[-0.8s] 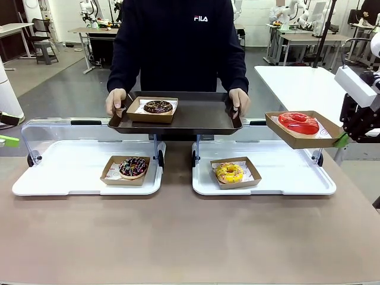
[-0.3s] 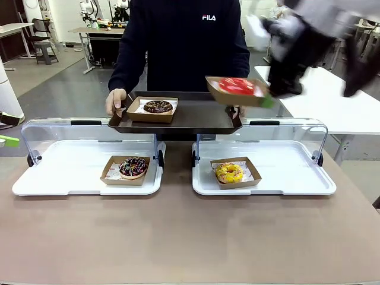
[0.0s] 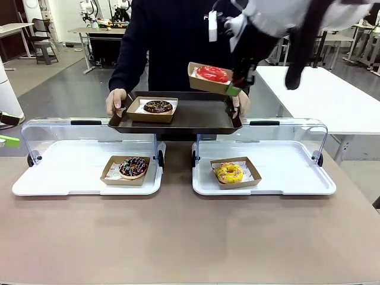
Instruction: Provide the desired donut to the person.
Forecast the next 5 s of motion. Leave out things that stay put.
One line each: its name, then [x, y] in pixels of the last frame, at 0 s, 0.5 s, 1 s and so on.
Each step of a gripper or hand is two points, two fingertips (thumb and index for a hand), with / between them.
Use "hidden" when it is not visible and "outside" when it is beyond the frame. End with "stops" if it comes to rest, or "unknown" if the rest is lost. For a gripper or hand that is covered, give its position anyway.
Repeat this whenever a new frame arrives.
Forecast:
red glazed donut in cardboard box: [213, 78] [203, 93] [204, 105] [204, 105] [204, 105] [204, 105] [204, 104] [212, 98] [233, 85] [254, 73] [277, 78]
chocolate donut in cardboard box: [153, 109] [153, 109] [153, 109] [153, 109] [153, 109] [153, 109] [153, 108] [169, 103] [206, 93] [243, 83] [278, 88]
dark brown serving tray: [176, 113] [176, 113] [176, 113] [176, 113] [176, 113] [176, 113] [176, 112] [188, 105] [220, 94] [251, 83] [280, 87]
hand on the left: [118, 107]/[111, 115] [118, 107]/[111, 115] [118, 107]/[111, 115] [118, 107]/[111, 115] [118, 107]/[111, 115] [118, 107]/[111, 115] [119, 106]/[112, 114] [138, 101]/[133, 109] [183, 94]/[182, 103] [227, 86]/[231, 96] [274, 92]/[277, 100]
hand on the right: [236, 106]/[243, 116] [236, 106]/[243, 115] [236, 106]/[243, 115] [236, 106]/[243, 115] [236, 106]/[243, 115] [236, 106]/[243, 115] [236, 105]/[242, 114] [240, 97]/[246, 105] [253, 82]/[259, 87] [267, 67]/[271, 69] [279, 71]/[283, 73]
robot's right gripper: [229, 94]/[229, 94] [217, 106]/[217, 107] [217, 101]/[218, 119] [216, 99]/[218, 116] [217, 100]/[218, 117] [217, 101]/[219, 118] [217, 101]/[218, 118] [224, 85]/[226, 102] [289, 84]/[297, 105] [312, 93]/[316, 115] [322, 95]/[324, 117]

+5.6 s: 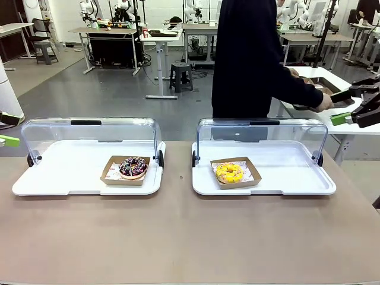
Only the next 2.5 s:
red glazed donut in cardboard box: [305, 84] hidden hidden [303, 96] stops
chocolate donut in cardboard box: [320, 94] [323, 105] stops
dark brown serving tray: [315, 93] [316, 103] stops
hand on the left: [331, 100]/[333, 106] [336, 109]/[335, 115] [331, 110]/[332, 117] [269, 127]/[267, 133] [242, 136]/[238, 141] outside

